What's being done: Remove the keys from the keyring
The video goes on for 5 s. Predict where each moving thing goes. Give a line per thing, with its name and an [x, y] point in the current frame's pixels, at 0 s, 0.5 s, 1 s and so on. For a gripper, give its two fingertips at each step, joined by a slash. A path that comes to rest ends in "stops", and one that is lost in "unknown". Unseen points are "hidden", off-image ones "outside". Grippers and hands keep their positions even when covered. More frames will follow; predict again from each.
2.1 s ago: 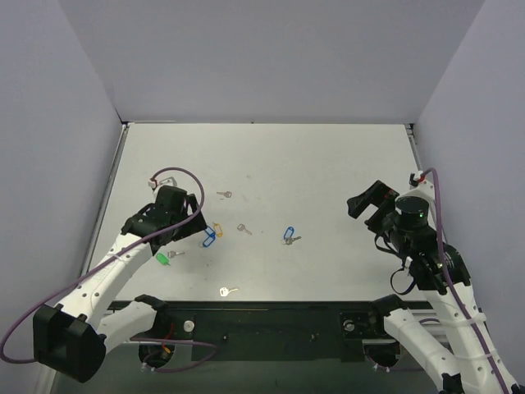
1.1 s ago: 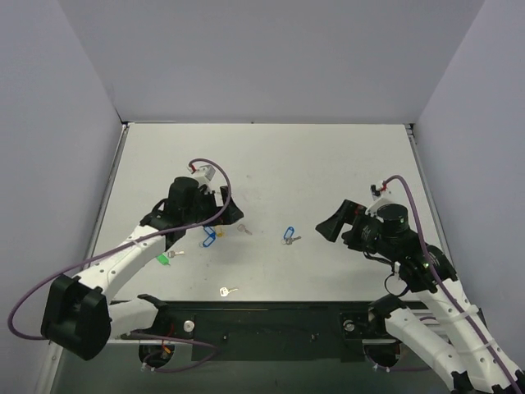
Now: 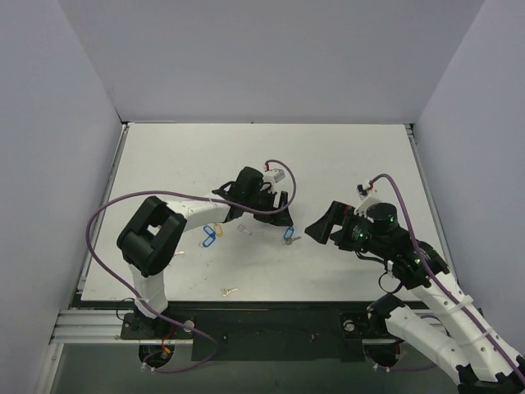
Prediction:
keyring with blue tag and metal key: [290, 236] [290, 236] [290, 236] [291, 237] [292, 238] [293, 236] [295, 228] [296, 217] [292, 209] [288, 206] [287, 206]
robot's left gripper: [276, 219]/[292, 224] [283, 224]/[296, 228] [286, 228]/[297, 232] [289, 230]/[295, 232] [293, 231]/[293, 231] [293, 228]/[293, 228] [298, 223]/[298, 223] [297, 211]/[297, 211] [287, 198]/[287, 198] [282, 196]/[282, 196] [281, 195]/[281, 195]
robot's right gripper: [306, 230]/[330, 235] [305, 231]/[328, 236] [304, 231]/[327, 236] [304, 231]/[327, 237] [304, 231]/[327, 237] [303, 231]/[325, 236] [306, 219]/[325, 225] [313, 213]/[326, 215] [302, 222]/[313, 218] [282, 227]/[296, 218] [284, 216]/[297, 208]

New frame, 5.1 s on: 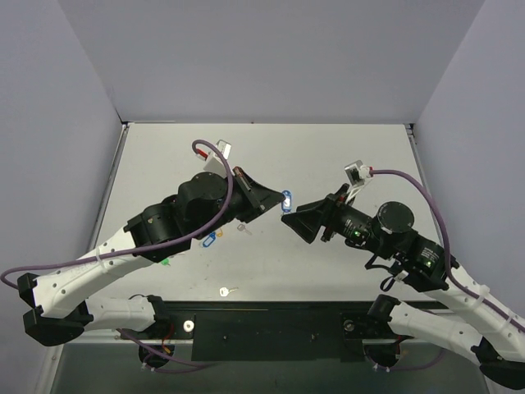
keyring with blue tag and metal key: [287, 206] [286, 205] [285, 205] [283, 205] [277, 224] [269, 243] [260, 260] [260, 261] [259, 259] [258, 253] [256, 251]
robot's left gripper: [281, 195]/[281, 195] [280, 194]/[280, 194] [279, 193]/[279, 193] [278, 193]/[278, 193] [266, 201]/[276, 196] [247, 228]/[253, 230] [248, 241]/[256, 253] [251, 244]/[261, 254] [258, 248]/[263, 252] stops
robot's right gripper: [283, 216]/[297, 208] [280, 216]/[292, 210] [280, 214]/[286, 210] [280, 215]/[284, 213] [281, 220]/[283, 219] [271, 250]/[271, 249] [263, 264]/[263, 263] [263, 266]/[263, 264] [260, 263]/[260, 262] stops

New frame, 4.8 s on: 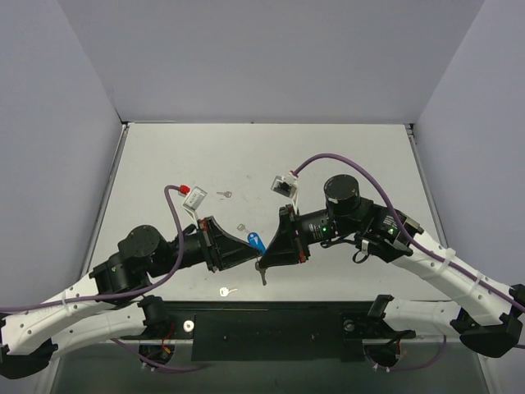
keyring with blue tag and metal key: [258, 253] [250, 248] [244, 234] [244, 217] [240, 208] [237, 205] [235, 204] stops
robot's left gripper: [261, 250]/[261, 250] [254, 248]/[254, 248] [247, 232]/[247, 232] [250, 216]/[250, 216] [244, 206]/[244, 206] [242, 201]/[242, 201] [240, 199]/[240, 199] [238, 198]/[238, 198] stops
robot's right gripper: [259, 264]/[259, 263] [252, 263]/[253, 256] [245, 244]/[244, 237] [243, 222]/[240, 218] [248, 210]/[243, 207] [249, 209]/[244, 207] [248, 209]/[245, 207] [243, 208]/[241, 207] stops

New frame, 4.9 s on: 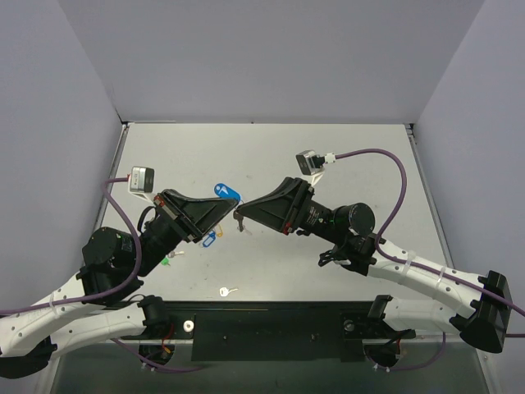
keyring with blue tag and metal key: [231, 202] [235, 210] [251, 241] [272, 278] [278, 293] [279, 291] [280, 292] [280, 292] [280, 289] [277, 281] [273, 272]
robot's left gripper: [236, 198]/[236, 198] [234, 201]/[234, 201] [209, 218]/[214, 218] [230, 243]/[240, 249] [254, 272]/[259, 281] [270, 275]/[273, 282] [271, 279]/[274, 284] [272, 282]/[273, 283] [272, 283]/[272, 283] [269, 269]/[269, 269] [267, 262]/[267, 262]
robot's right gripper: [240, 208]/[238, 207] [238, 210]/[238, 209] [248, 231]/[248, 231] [268, 273]/[269, 272] [272, 288]/[273, 287] [274, 286]/[275, 284] [273, 287]/[274, 285] [274, 288]/[275, 285] [274, 288]/[275, 286] [271, 273]/[272, 272] [267, 265]/[268, 264]

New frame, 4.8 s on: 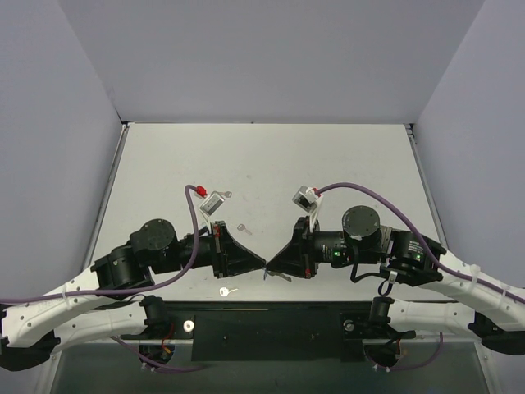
keyring with blue tag and metal key: [274, 273] [272, 268] [271, 263] [274, 264] [278, 270] [282, 284] [282, 287] [283, 287] [283, 288] [282, 287] [280, 281]
robot's left gripper: [266, 262]/[266, 262] [265, 257]/[265, 257] [263, 249]/[263, 249] [259, 248]/[261, 248] [238, 244]/[247, 255] [254, 258]/[261, 274] [263, 269]/[268, 282] [272, 271]/[275, 278] [276, 283]/[276, 283] [276, 274]/[276, 274] [275, 271]/[275, 271]
robot's right gripper: [267, 266]/[268, 264] [267, 261]/[268, 259] [266, 254]/[267, 253] [265, 253]/[266, 252] [272, 263]/[273, 261] [277, 277]/[277, 275] [277, 279]/[277, 278] [276, 282]/[276, 281] [276, 285]/[276, 283] [275, 276]/[275, 274] [274, 272]/[275, 271]

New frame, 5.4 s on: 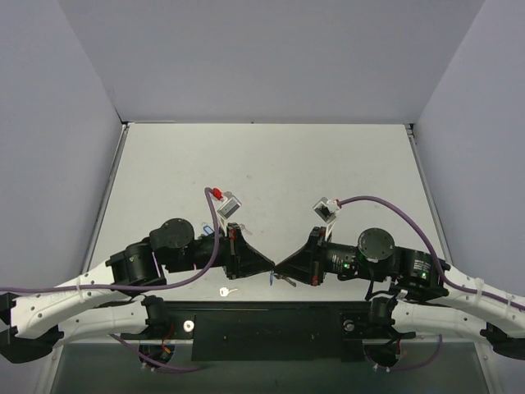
robot's left gripper: [275, 266]/[275, 266] [274, 257]/[274, 257] [273, 255]/[273, 255] [273, 258]/[273, 258] [273, 259]/[273, 259] [268, 254]/[268, 254] [267, 254]/[267, 253] [261, 251]/[264, 247] [265, 250]/[272, 255] [263, 260]/[271, 267] [269, 263]/[274, 267]

